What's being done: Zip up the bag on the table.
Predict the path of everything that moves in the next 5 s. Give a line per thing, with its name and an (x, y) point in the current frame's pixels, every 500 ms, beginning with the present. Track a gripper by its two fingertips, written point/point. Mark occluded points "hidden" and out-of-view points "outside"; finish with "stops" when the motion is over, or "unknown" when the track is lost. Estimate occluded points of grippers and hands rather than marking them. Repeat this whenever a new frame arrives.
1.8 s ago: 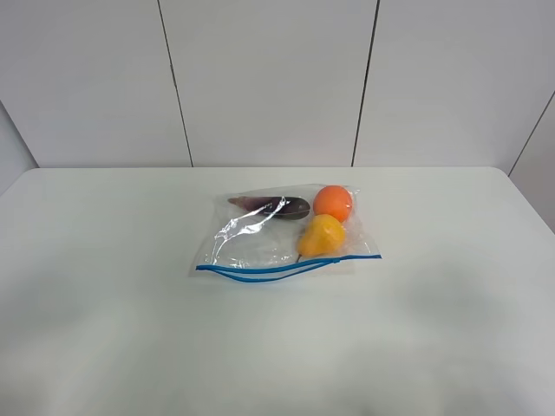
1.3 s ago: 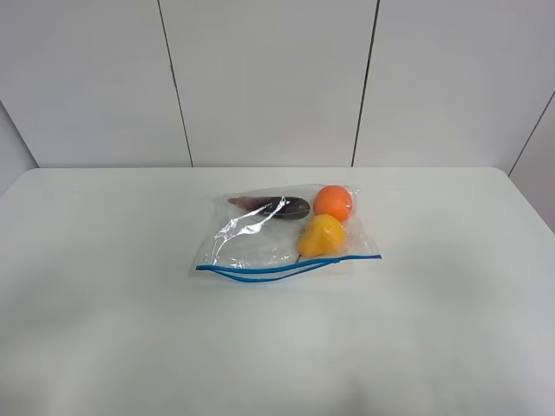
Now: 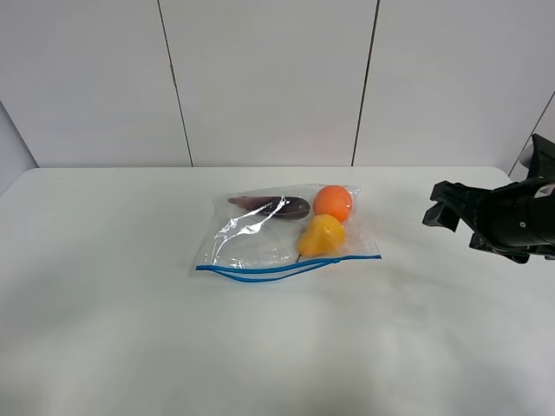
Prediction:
clear zip bag of produce with blue zipper: (287, 231) (287, 231) (287, 231) (285, 230) (285, 231) (284, 230) (279, 223) stops
right gripper: (424, 223)/(471, 246) (398, 234)/(435, 253) (373, 245)/(400, 260) (363, 251)/(371, 257) (366, 251)/(369, 254) (361, 254)/(364, 258) (349, 234)/(352, 238) (349, 211)/(353, 215) (350, 209)/(353, 214) (351, 211)/(354, 215) (352, 214)/(355, 217)

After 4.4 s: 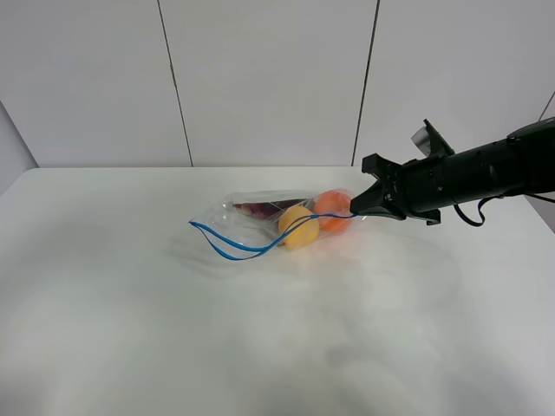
left gripper: outside outside (169, 210)/(147, 175) (230, 232)/(209, 195) (296, 251)/(276, 214) (333, 248)/(313, 217) (356, 261)/(335, 228) (343, 238)/(326, 216) (334, 235)/(319, 215) (325, 233)/(313, 215) (325, 232)/(314, 217)
right gripper: (350, 211)/(354, 215) (351, 213)/(355, 217) (353, 215)/(356, 219) (352, 217)/(356, 221) (351, 219)/(355, 222) stops

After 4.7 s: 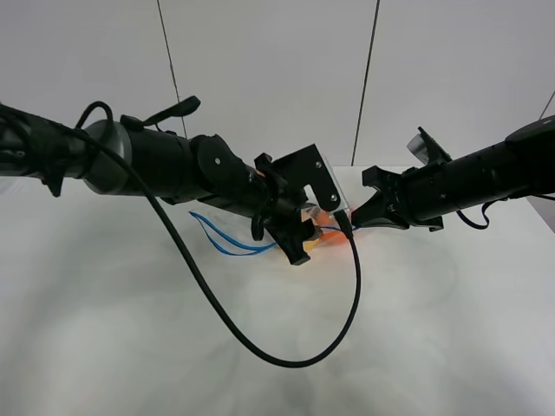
left gripper: (321, 232)/(310, 215) (329, 232)/(318, 218) (337, 232)/(327, 222) (334, 235)/(325, 224) (333, 237)/(325, 225) (332, 236)/(325, 226) (330, 233)/(325, 226) (329, 231)/(326, 227) (328, 228)/(326, 225) (328, 225)/(327, 223) (309, 220)/(309, 218)

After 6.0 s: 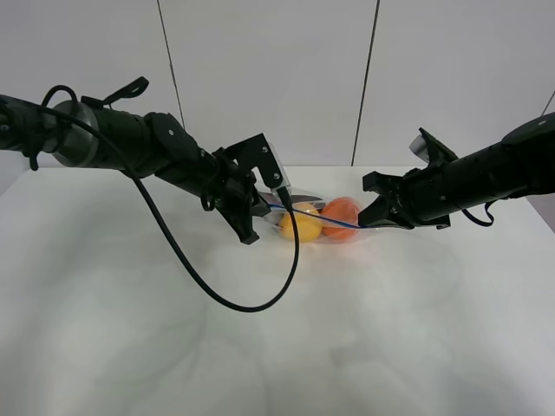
left gripper: (270, 209)/(269, 206) (235, 202)/(234, 200) (216, 198)/(215, 195) (210, 196)/(209, 194) (202, 196)/(201, 193) (187, 201)/(190, 193) (158, 212)/(168, 202) (121, 224)/(138, 217) (83, 235)/(108, 232) (54, 246)/(84, 245) (32, 255)/(64, 255)
right gripper: (358, 223)/(361, 227) (357, 223)/(360, 227) (356, 223)/(360, 227) (356, 223)/(360, 227) (356, 223)/(359, 227) (360, 226)/(364, 229) (365, 229)/(369, 232) (367, 230)/(370, 234) (369, 231)/(372, 235) (371, 232)/(374, 237) (373, 234)/(376, 238)

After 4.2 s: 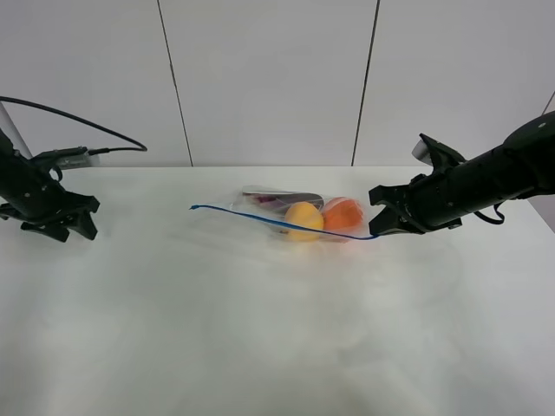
left gripper: (65, 241)/(94, 239) (43, 250)/(74, 249) (22, 254)/(56, 254) (11, 252)/(47, 251) outside outside outside outside outside outside outside

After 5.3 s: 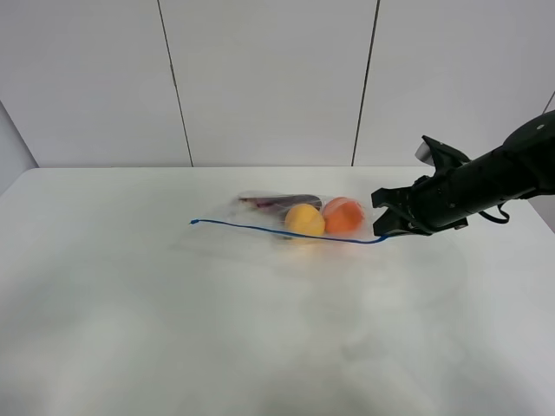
clear zip bag of produce with blue zipper: (291, 220) (291, 223) (291, 227) (291, 229) (291, 231) (291, 234) (290, 237) stops
right gripper: (374, 232)/(378, 237) (405, 226)/(413, 230) (436, 219)/(447, 224) (444, 228)/(454, 228) (445, 242)/(453, 237) (479, 204)/(484, 206) (509, 167)/(512, 178) outside outside outside outside

